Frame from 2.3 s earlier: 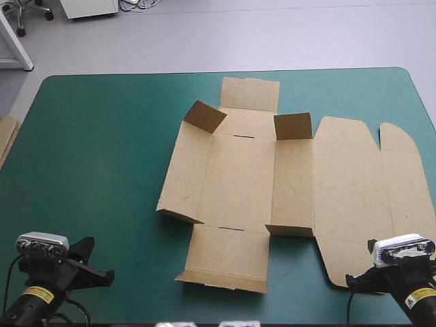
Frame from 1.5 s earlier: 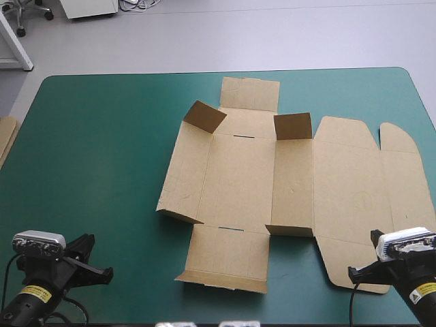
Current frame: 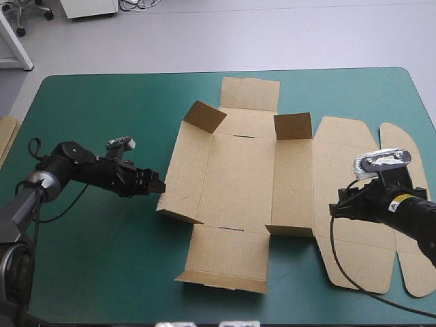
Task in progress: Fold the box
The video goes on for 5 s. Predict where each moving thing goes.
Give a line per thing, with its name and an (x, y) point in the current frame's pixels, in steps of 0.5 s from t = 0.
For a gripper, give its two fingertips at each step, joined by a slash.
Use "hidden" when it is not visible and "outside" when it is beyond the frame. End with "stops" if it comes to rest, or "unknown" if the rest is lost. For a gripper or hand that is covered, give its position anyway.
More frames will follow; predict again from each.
brown cardboard box: (298, 192) (298, 192) (298, 192) (298, 192) (296, 195) (281, 197) (255, 186) (242, 191) (229, 197) (225, 203) (239, 209)
left gripper: (165, 186)/(162, 191) (176, 189)/(172, 195) (180, 191)/(177, 196) (185, 193)/(182, 197) (183, 191)/(180, 195) (169, 165)/(166, 170) (161, 128)/(158, 132) (161, 122)/(159, 124) (162, 118)/(161, 117) (172, 118)/(172, 115) (194, 125)/(193, 122)
right gripper: (347, 191)/(355, 189) (344, 192)/(353, 189) (344, 193)/(353, 190) (343, 193)/(352, 191) (343, 193)/(352, 191) (343, 188)/(353, 186) (343, 184)/(354, 181) (343, 182)/(355, 179) (343, 181)/(357, 178) (349, 175)/(365, 171) (366, 159)/(383, 155)

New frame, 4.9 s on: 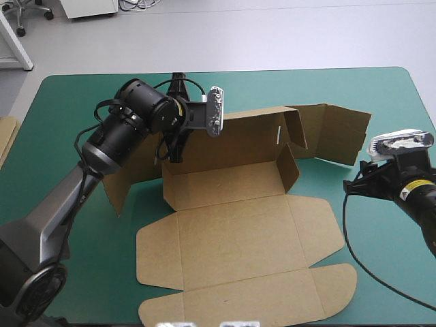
brown cardboard box: (238, 208) (245, 213) (245, 213) (248, 215) (251, 216) (250, 217) stops
left gripper: (193, 123)/(193, 119) (195, 135)/(195, 132) (200, 142)/(199, 139) (202, 145)/(201, 141) (205, 145)/(205, 141) (207, 144)/(206, 141) stops
right gripper: (362, 164)/(379, 159) (381, 140)/(402, 137) (374, 106)/(396, 104) (370, 91)/(386, 86) (342, 106)/(357, 99) (334, 136)/(347, 129) (326, 158)/(342, 150) (314, 171)/(336, 161) (302, 169)/(322, 155) (293, 166)/(314, 153) (296, 160)/(311, 152)

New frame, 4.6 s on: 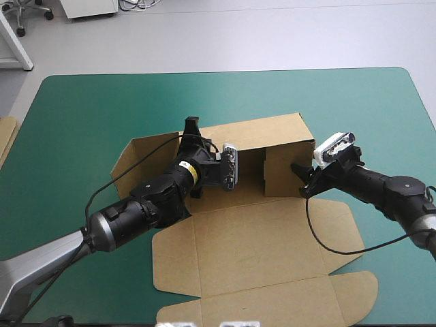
brown cardboard box: (247, 218) (249, 219) (253, 219) (258, 219) (258, 219) (258, 219) (258, 219) (257, 220) (256, 217) (257, 210) (256, 203)
left gripper: (208, 144)/(207, 140) (209, 144)/(208, 140) (217, 150)/(216, 132) (225, 157)/(223, 125) (238, 184)/(238, 148) (248, 205)/(250, 168) (206, 158)/(201, 136) (107, 127)/(105, 114) (58, 129)/(57, 124) (66, 129)/(64, 125) (69, 130)/(67, 125)
right gripper: (292, 166)/(314, 154) (298, 159)/(310, 151) (299, 156)/(309, 151) (300, 154)/(308, 151) (301, 153)/(308, 150) (302, 152)/(309, 149) (302, 152)/(309, 149) (302, 152)/(308, 149) (303, 145)/(309, 143) (306, 133)/(312, 131) (305, 125)/(313, 123)

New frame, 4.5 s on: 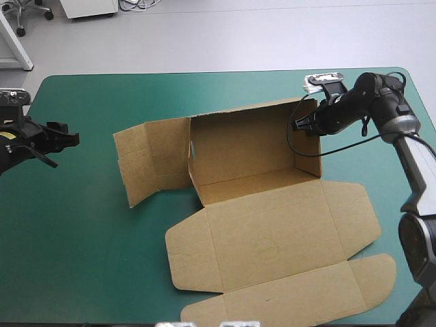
brown cardboard box: (258, 209) (256, 203) (255, 196) (254, 191) (254, 191) (254, 191) (261, 193) (263, 160) (262, 141) (258, 138) (262, 139)
left gripper: (66, 129)/(65, 125) (69, 130)/(67, 125) (72, 130)/(70, 126) (74, 131)/(73, 127) (76, 131)/(74, 127) (76, 131)/(74, 127) (76, 131)/(75, 127) (82, 140)/(80, 136) (105, 150)/(104, 145) (134, 148)/(133, 143) (158, 126)/(157, 122)
right gripper: (307, 132)/(312, 130) (304, 125)/(313, 122) (302, 117)/(314, 115) (299, 121)/(314, 118) (290, 137)/(306, 133) (287, 134)/(304, 131) (292, 128)/(301, 126) (308, 98)/(314, 96) (323, 77)/(328, 74) (328, 69)/(334, 67) (329, 69)/(334, 67)

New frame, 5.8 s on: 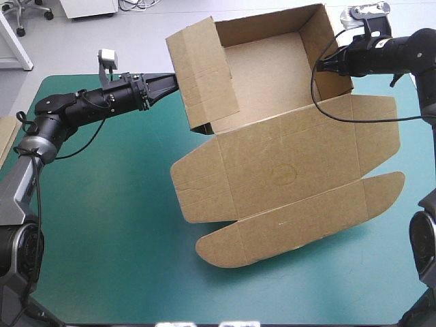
brown cardboard box: (281, 135) (282, 134) (282, 135) (269, 142) (251, 145) (241, 152) (237, 164) (236, 175) (235, 185) (228, 184) (228, 184)
left gripper: (185, 82)/(184, 78) (192, 79)/(190, 74) (206, 84)/(205, 79) (206, 84)/(206, 79) (196, 92)/(196, 86) (187, 101)/(188, 96) (183, 110)/(183, 107) (180, 119)/(178, 117) (178, 127)/(173, 127) stops
right gripper: (332, 67)/(337, 65) (332, 67)/(337, 65) (332, 66)/(338, 64) (317, 75)/(322, 73) (298, 82)/(303, 80) (286, 90)/(291, 88) (280, 101)/(285, 99) (278, 112)/(283, 111) (276, 123)/(281, 122) (273, 125)/(278, 124) (272, 125)/(278, 125)

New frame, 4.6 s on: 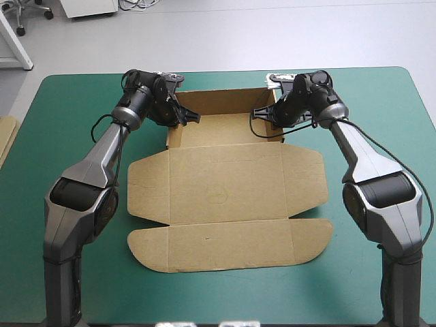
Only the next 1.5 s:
left gripper: (176, 125)/(171, 125) (177, 125)/(170, 124) (187, 125)/(170, 123) (194, 121)/(172, 119)
right gripper: (272, 125)/(278, 125) (272, 125)/(278, 125) (272, 128)/(286, 126) (278, 118)/(298, 116)

